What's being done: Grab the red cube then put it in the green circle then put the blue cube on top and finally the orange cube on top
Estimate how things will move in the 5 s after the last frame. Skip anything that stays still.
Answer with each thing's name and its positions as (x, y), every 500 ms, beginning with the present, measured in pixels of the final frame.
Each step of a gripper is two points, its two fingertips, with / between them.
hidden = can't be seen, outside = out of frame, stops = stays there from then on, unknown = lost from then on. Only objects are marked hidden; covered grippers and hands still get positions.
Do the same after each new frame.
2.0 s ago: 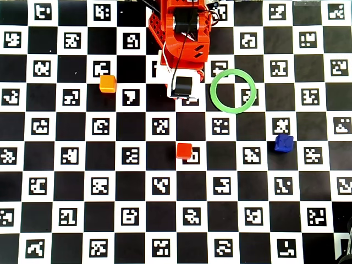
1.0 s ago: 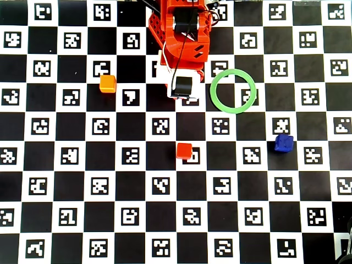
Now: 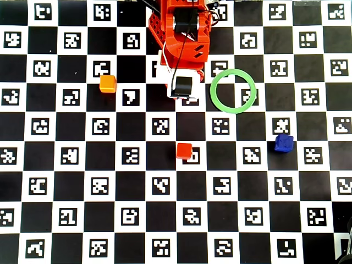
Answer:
red robot gripper: (178, 95)/(178, 98) (178, 95)/(178, 98) (180, 95)/(179, 98) (186, 95)/(188, 98) (202, 95)/(207, 104) (215, 100)/(220, 117) (202, 122)/(203, 145) (188, 144)/(186, 173) (186, 143)/(183, 175) (184, 142)/(181, 177) (185, 142)/(182, 178)

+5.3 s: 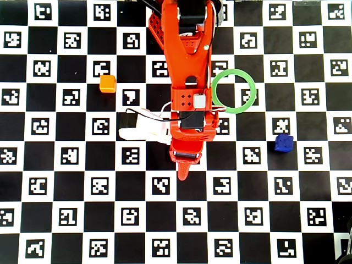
red cube: hidden hidden hidden hidden (192, 122) (215, 102) (234, 96) hidden hidden (235, 89) (235, 89)
red robot gripper: (185, 142)/(183, 179) (185, 143)/(185, 159) (188, 143)/(187, 160) (189, 130)/(188, 146) (193, 115)/(191, 132) (216, 95)/(212, 111) (235, 89)/(234, 105) (235, 89)/(234, 106) (235, 87)/(233, 103) (237, 81)/(235, 97) (237, 81)/(236, 97)

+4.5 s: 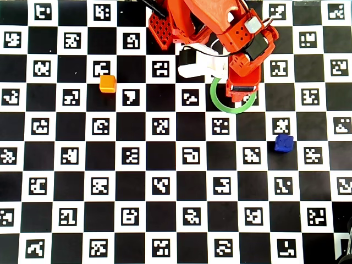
red robot gripper: (237, 81)/(235, 97) (237, 81)/(236, 97) (237, 81)/(236, 97) (237, 81)/(234, 103) (235, 80)/(231, 109) (234, 81)/(229, 112) (239, 88)/(235, 120) (253, 99)/(249, 131) (269, 108)/(265, 140) (285, 118)/(281, 150) (292, 125)/(289, 157)

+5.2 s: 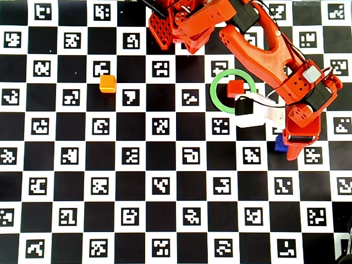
blue cube: (284, 143) (284, 143) (284, 143) (283, 144) (278, 142) (264, 133) (246, 121) (236, 111) (225, 101) (234, 93) (240, 85)
red robot gripper: (293, 128)/(290, 160) (289, 132)/(288, 162) (286, 135)/(284, 163) (285, 137)/(283, 157) (282, 135)/(280, 152) (269, 126)/(267, 144) (251, 114)/(249, 132) (240, 104)/(238, 122) (229, 94)/(226, 112) (238, 86)/(236, 103) (245, 78)/(244, 95)

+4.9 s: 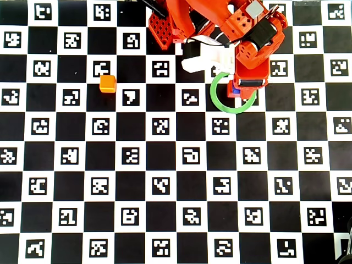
red robot gripper: (245, 79)/(244, 96) (243, 77)/(241, 94) (243, 77)/(242, 94) (244, 77)/(243, 94) (244, 78)/(243, 95) (242, 78)/(241, 95) (240, 76)/(237, 104) (241, 73)/(237, 111) (243, 68)/(239, 108) (240, 75)/(236, 115) (212, 106)/(205, 146)

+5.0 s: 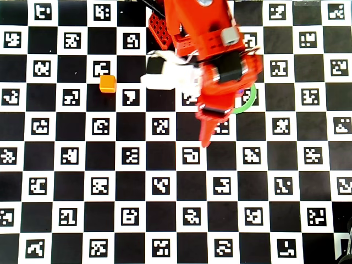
red robot gripper: (212, 106)/(205, 146) (150, 114)/(152, 153) (103, 90)/(106, 130) (106, 82)/(108, 121) (108, 74)/(110, 113) (110, 69)/(111, 107) (108, 73)/(106, 111) (109, 75)/(108, 103) (110, 76)/(110, 95) (126, 82)/(125, 99) (145, 90)/(144, 107)

